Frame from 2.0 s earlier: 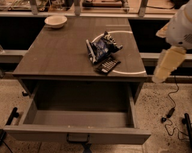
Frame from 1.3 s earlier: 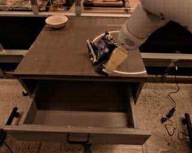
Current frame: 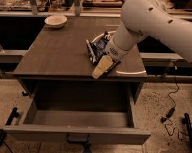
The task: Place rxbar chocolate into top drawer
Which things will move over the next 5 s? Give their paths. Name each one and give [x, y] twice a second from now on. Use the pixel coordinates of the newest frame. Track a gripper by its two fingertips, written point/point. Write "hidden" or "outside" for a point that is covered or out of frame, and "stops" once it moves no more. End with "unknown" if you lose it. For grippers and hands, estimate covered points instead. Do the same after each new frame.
black rxbar chocolate bar: [108, 65] [108, 65] [108, 65] [108, 65] [109, 66] [110, 69] [110, 72] [111, 79] [111, 88] [111, 94] [109, 100]
robot gripper with tan fingers: [95, 77]/[107, 48] [97, 76]/[107, 52] [99, 73]/[107, 57] [100, 71]/[108, 60] [102, 72]/[109, 61] [103, 75]/[110, 62] [103, 79]/[109, 64] [104, 86]/[109, 69] [105, 96]/[108, 76] [105, 102]/[107, 82] [104, 108]/[105, 89]

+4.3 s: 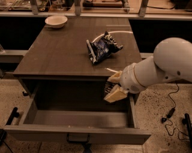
black rxbar chocolate bar: [111, 92] [110, 98] [108, 104] [106, 109] [105, 112] [103, 114] [100, 115] [100, 113] [100, 111] [99, 111] [96, 116]
robot gripper with tan fingers: [106, 100]/[108, 80] [105, 106]/[106, 87] [103, 113]/[104, 93] [102, 117]/[102, 99] [101, 120]/[101, 101] [99, 122]/[99, 103] [95, 122]/[96, 105] [94, 120]/[95, 103] [94, 118]/[96, 101] [95, 118]/[98, 98] [97, 120]/[101, 92]

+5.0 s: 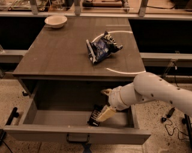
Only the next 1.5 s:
robot gripper with tan fingers: [97, 120]/[101, 92] [100, 112]/[104, 90] [109, 105]/[113, 86] [116, 100]/[120, 83]

